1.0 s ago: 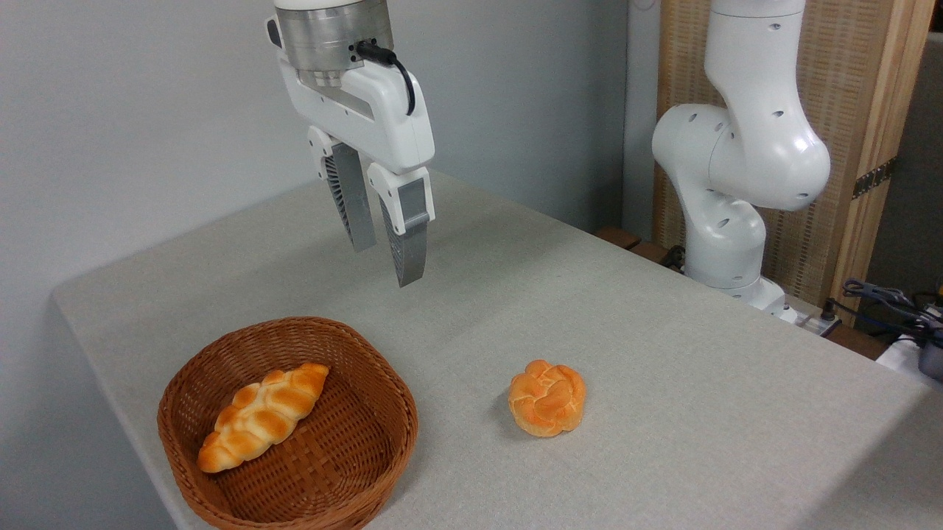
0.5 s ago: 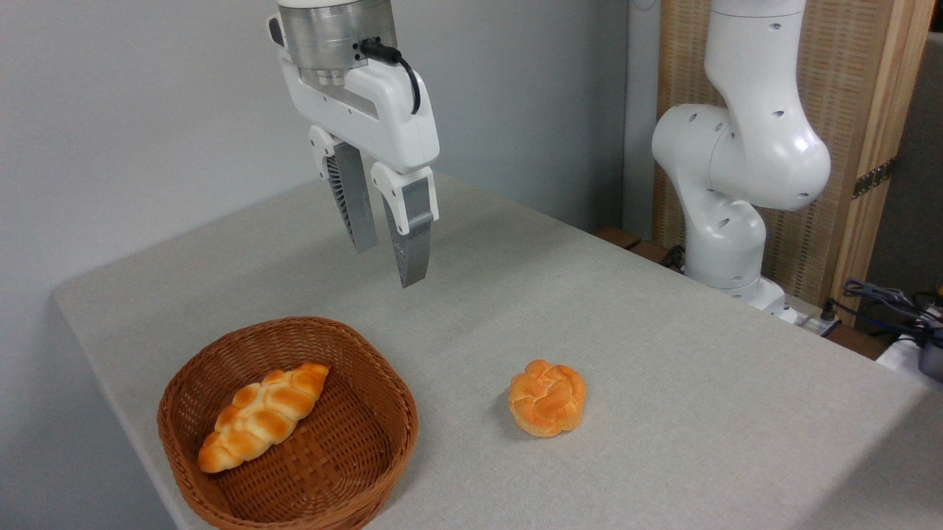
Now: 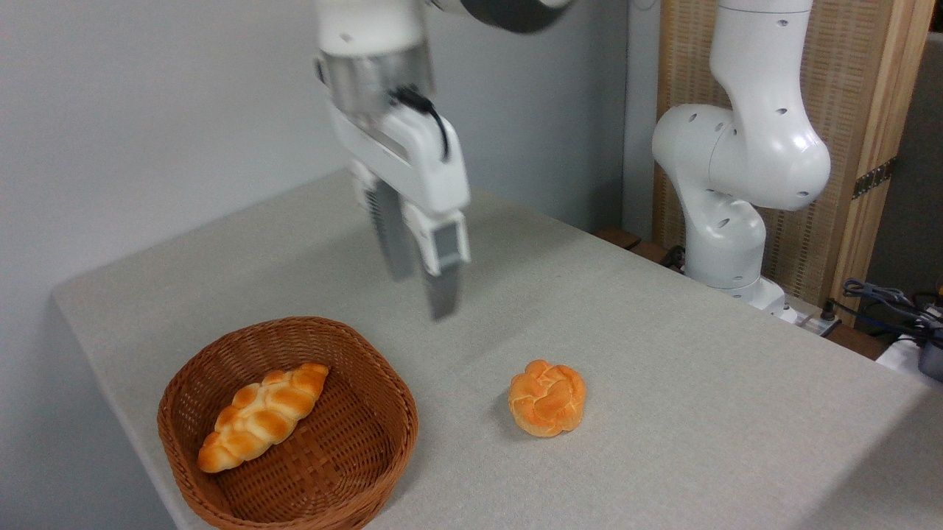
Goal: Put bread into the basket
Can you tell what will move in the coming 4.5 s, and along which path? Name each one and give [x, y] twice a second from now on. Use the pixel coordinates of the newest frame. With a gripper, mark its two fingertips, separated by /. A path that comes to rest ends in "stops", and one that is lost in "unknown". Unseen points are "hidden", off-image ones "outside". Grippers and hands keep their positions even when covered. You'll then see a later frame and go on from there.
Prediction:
round golden bread roll: [547, 399] [547, 399] [546, 400] [545, 400] [545, 400] [539, 396] [451, 368] [323, 408] [317, 424] [317, 434]
white robot gripper with gray fingers: [443, 315]/[401, 277] [533, 377]/[500, 337] [539, 399]/[511, 360] [545, 421]/[523, 383] [545, 421]/[525, 385] [536, 410]/[518, 377] [449, 375]/[431, 344] [328, 416]/[305, 378] [327, 443]/[299, 397] [338, 441]/[305, 389]

